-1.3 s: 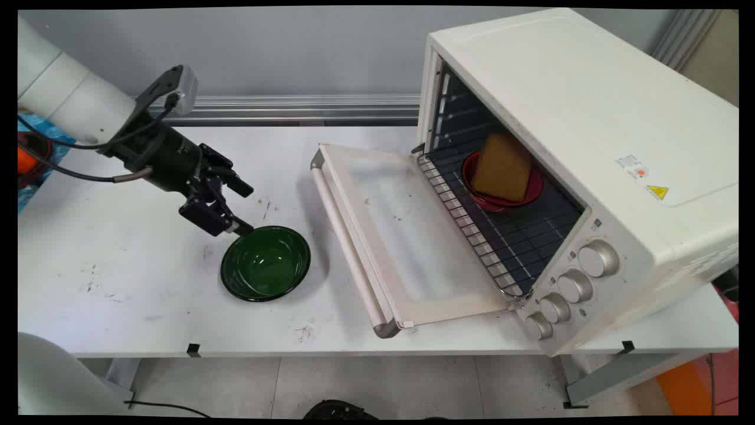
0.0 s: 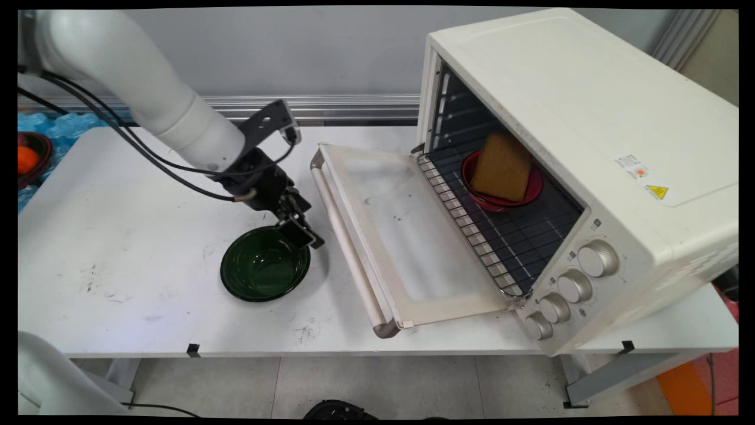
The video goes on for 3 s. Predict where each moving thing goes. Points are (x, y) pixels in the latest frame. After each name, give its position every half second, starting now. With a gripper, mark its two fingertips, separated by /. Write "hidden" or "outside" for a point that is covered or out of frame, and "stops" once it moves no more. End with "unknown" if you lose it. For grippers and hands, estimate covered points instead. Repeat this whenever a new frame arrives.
glass oven door with handle: (401, 234) (401, 234) (401, 234) (405, 229) (416, 215) (435, 196) (470, 175)
black robot gripper: (322, 242)/(316, 247) (329, 240)/(323, 245) (336, 238)/(331, 242) (347, 230)/(341, 235) (370, 213)/(364, 218) (394, 184)/(388, 189) (422, 150)/(416, 157)

